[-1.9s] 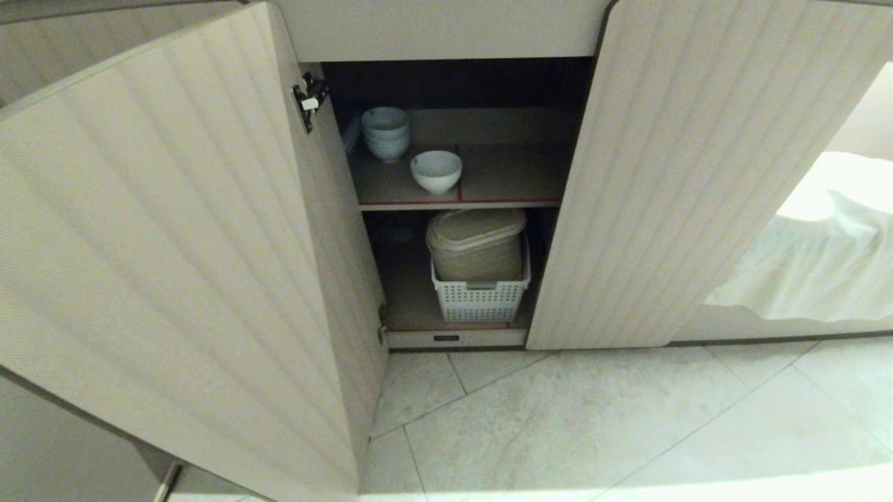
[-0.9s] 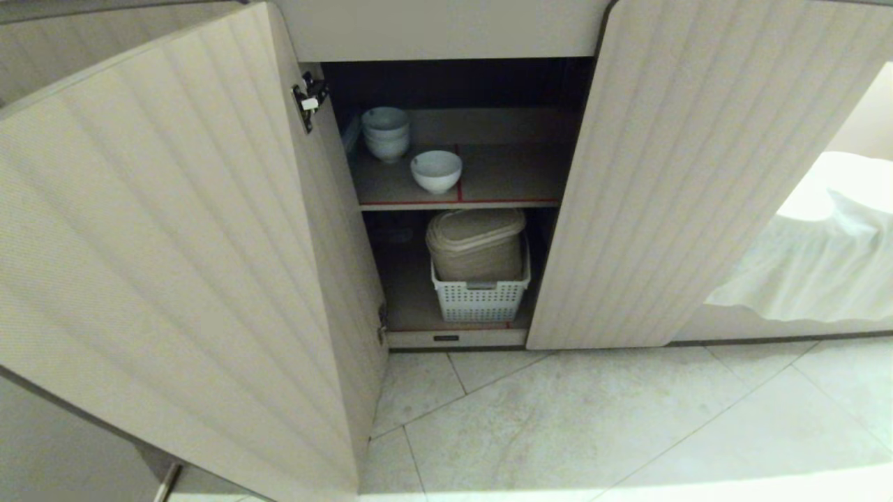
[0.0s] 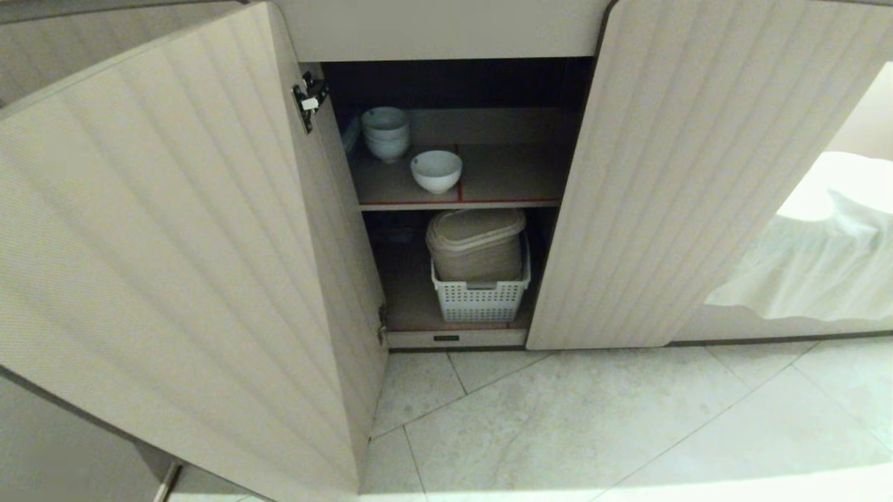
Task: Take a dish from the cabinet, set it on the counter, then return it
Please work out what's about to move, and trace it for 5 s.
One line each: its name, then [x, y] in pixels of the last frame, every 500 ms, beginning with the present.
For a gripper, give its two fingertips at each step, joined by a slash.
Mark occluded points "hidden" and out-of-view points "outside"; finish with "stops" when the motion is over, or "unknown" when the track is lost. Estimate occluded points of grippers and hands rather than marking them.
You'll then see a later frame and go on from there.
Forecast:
white ceramic bowl: [437, 172] [438, 164] [438, 159] [438, 159] [430, 159] [399, 158] [364, 158] [323, 159] [297, 159] stops

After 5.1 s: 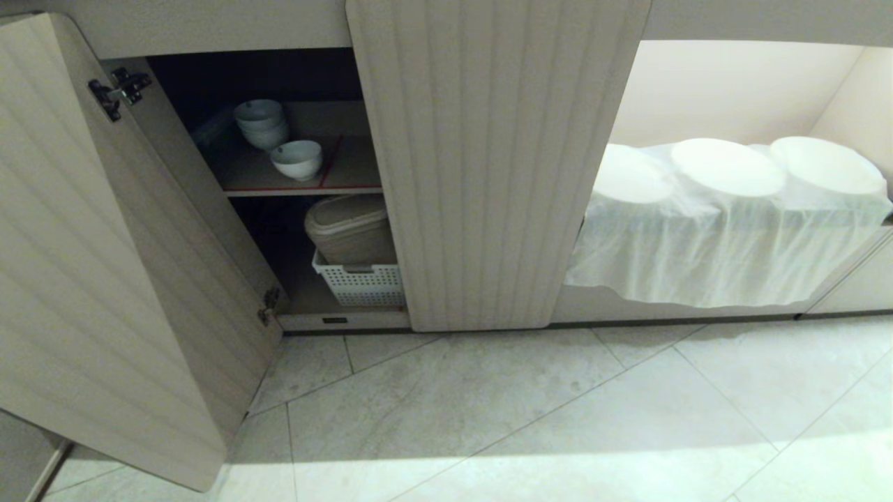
white ceramic bowl: [296, 159] [296, 159] [296, 160] [288, 173] [272, 198] [251, 228] [240, 242] stops

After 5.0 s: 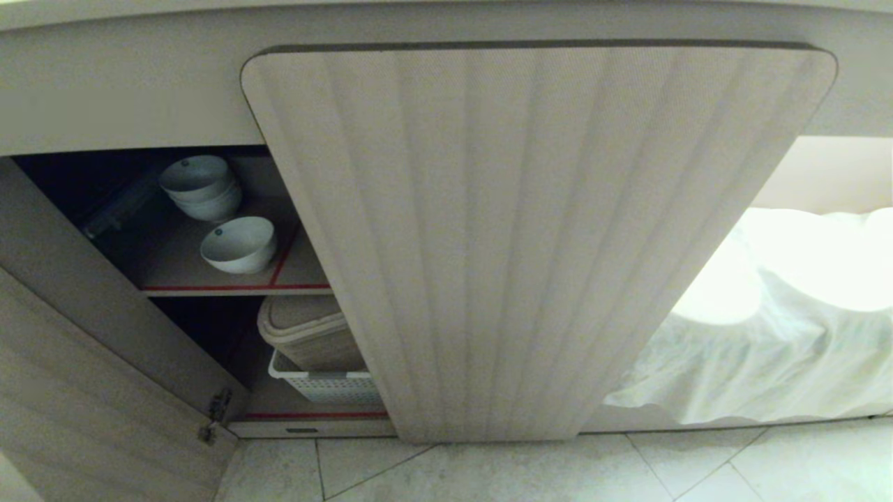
robot's left gripper: outside outside outside [99, 464]/[102, 464] [156, 406]/[159, 405] [200, 352]/[202, 351] [219, 328]/[222, 327] [222, 320]/[224, 319] [207, 307]/[208, 306] [192, 302]/[194, 301] [189, 297]/[191, 295]

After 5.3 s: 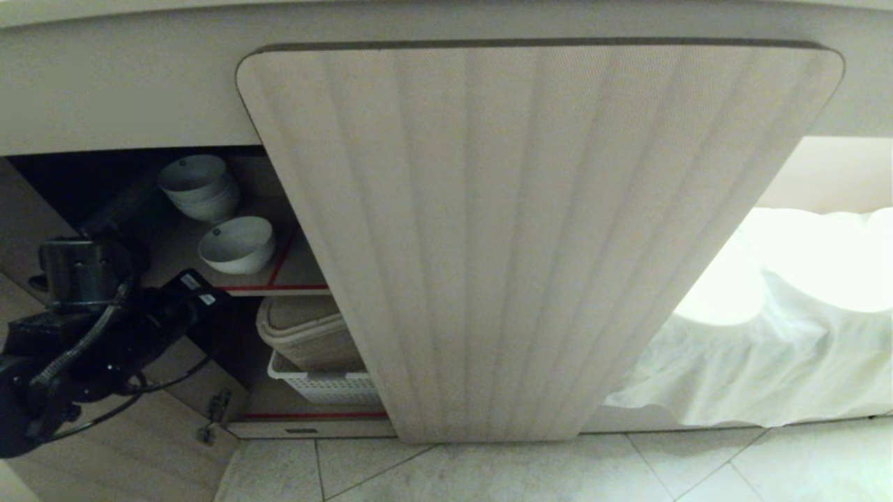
robot's left gripper: [188, 297]/[190, 295] [189, 294]/[191, 293] [192, 294]/[194, 292] [173, 309]/[212, 279] [163, 306]/[217, 263] [150, 311]/[208, 261] [155, 310]/[211, 258] [158, 310]/[214, 258] [163, 311]/[220, 261] [163, 306]/[219, 256] [168, 302]/[223, 253]

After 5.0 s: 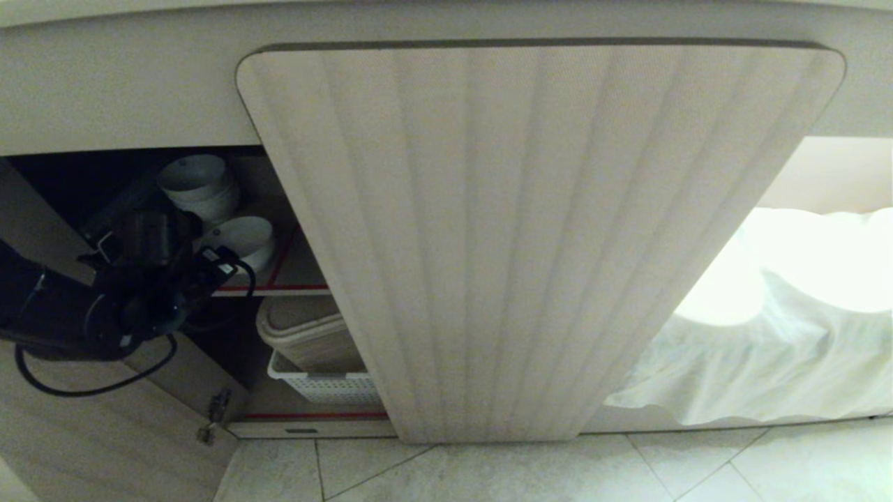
robot's left gripper: [168, 302]/[223, 253] [171, 302]/[227, 254] [173, 295]/[229, 248] [176, 288]/[232, 242] [179, 282]/[235, 237] [177, 285]/[233, 240] [180, 293]/[236, 249] [181, 302]/[238, 258] [182, 301]/[239, 257] [180, 295]/[237, 251] [179, 308]/[235, 261]

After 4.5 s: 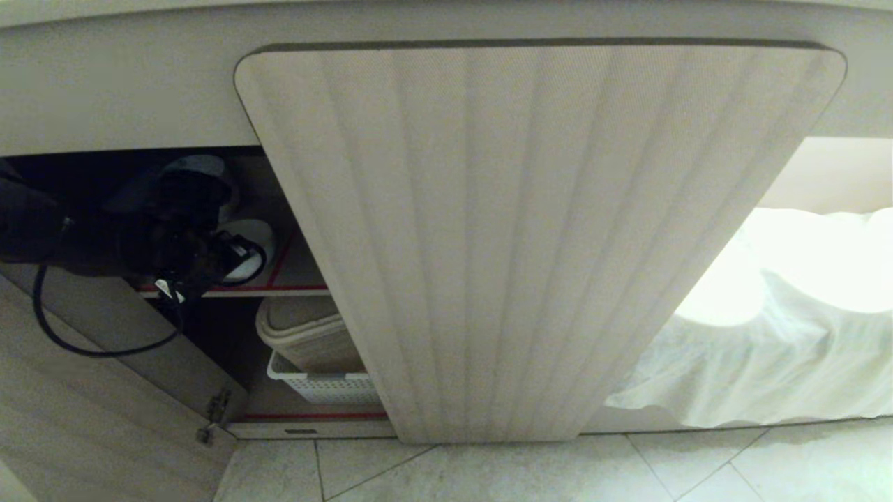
white ceramic bowl: [237, 248] [238, 249] [238, 250] [239, 251] [239, 251] [239, 251] [239, 251] [242, 258] [243, 259] stops
robot's left gripper: [180, 296]/[237, 252] [179, 307]/[235, 260] [177, 313]/[233, 264] [173, 314]/[231, 266] [173, 309]/[233, 263] [175, 307]/[234, 261] [181, 304]/[234, 263] [206, 281]/[212, 277] [207, 283]/[210, 281] [203, 291]/[206, 289] [207, 292]/[210, 290]

